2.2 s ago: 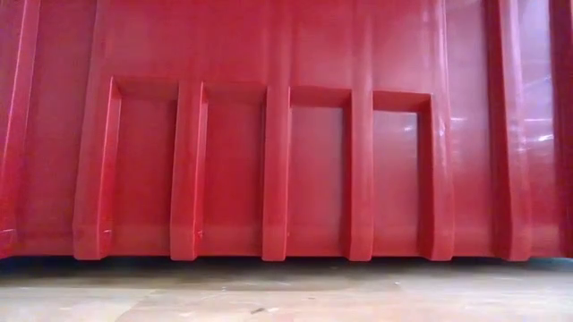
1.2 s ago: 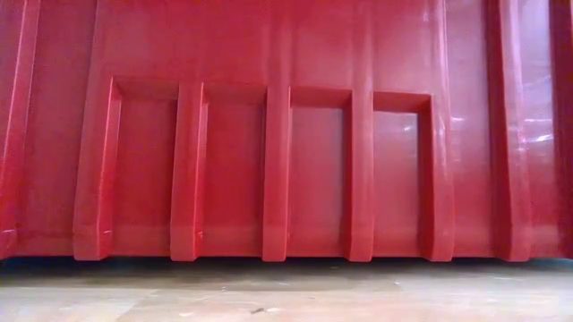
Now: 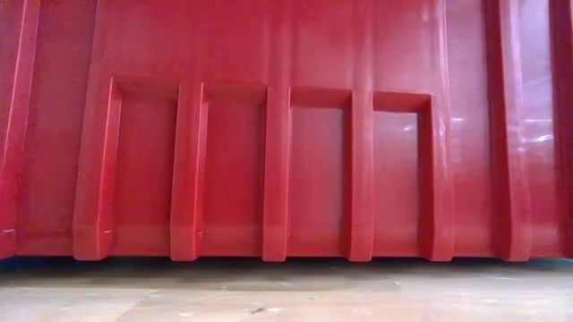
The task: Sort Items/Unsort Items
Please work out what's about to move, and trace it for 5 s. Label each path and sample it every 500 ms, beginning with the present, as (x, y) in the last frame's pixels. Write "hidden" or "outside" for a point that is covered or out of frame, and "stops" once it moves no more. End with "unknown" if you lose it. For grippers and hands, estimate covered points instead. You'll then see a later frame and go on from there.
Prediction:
red plastic bin: (285, 127) (285, 127) (277, 129) (270, 130) (266, 131) (256, 133) (250, 134) stops

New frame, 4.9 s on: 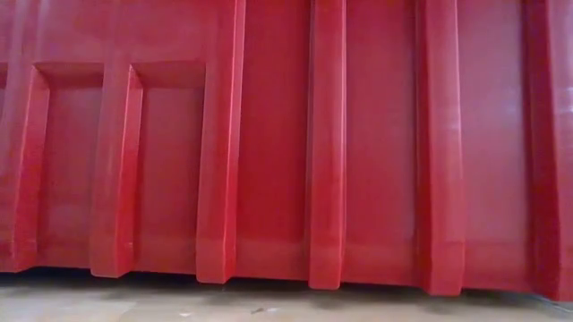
red plastic bin: (249, 136) (249, 136) (250, 136) (250, 137) (251, 137) (251, 133) (255, 132) (269, 144) (283, 150) stops

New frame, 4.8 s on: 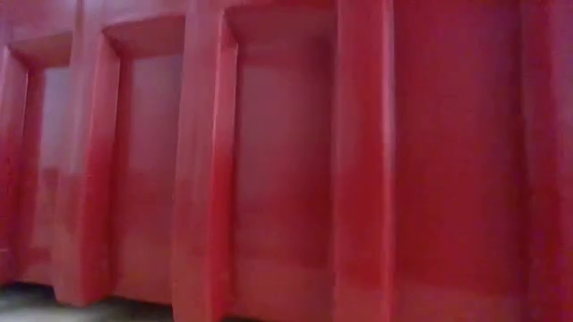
red plastic bin: (285, 152) (286, 152) (286, 152) (286, 152) (290, 138) (291, 138) (293, 138) (293, 138) (293, 138) (295, 129) (298, 120)

